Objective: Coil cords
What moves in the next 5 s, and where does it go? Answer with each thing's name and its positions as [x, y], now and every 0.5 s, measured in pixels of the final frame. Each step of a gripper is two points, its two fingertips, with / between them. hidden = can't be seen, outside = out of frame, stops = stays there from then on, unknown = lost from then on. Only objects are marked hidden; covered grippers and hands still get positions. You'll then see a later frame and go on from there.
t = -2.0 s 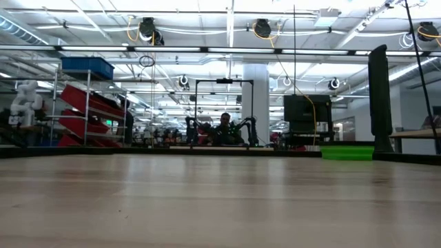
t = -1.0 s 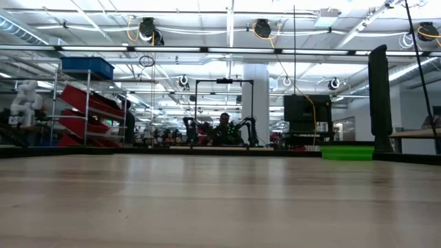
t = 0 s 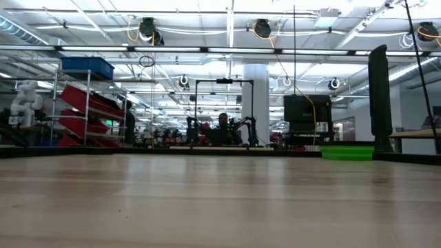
red cord: hidden [318, 26] [282, 29] [281, 32] [280, 35] [277, 37] [263, 29] [241, 10] hidden hidden hidden

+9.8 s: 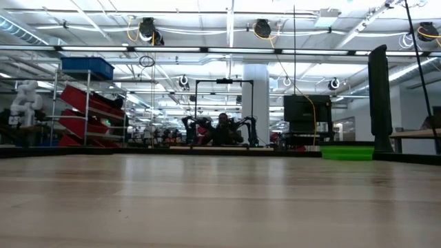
red cord: hidden hidden hidden hidden hidden hidden [224, 19] [220, 23] [229, 10] stops
robot's right gripper: outside outside outside outside outside outside outside outside/[250, 1] outside outside/[227, 10] outside

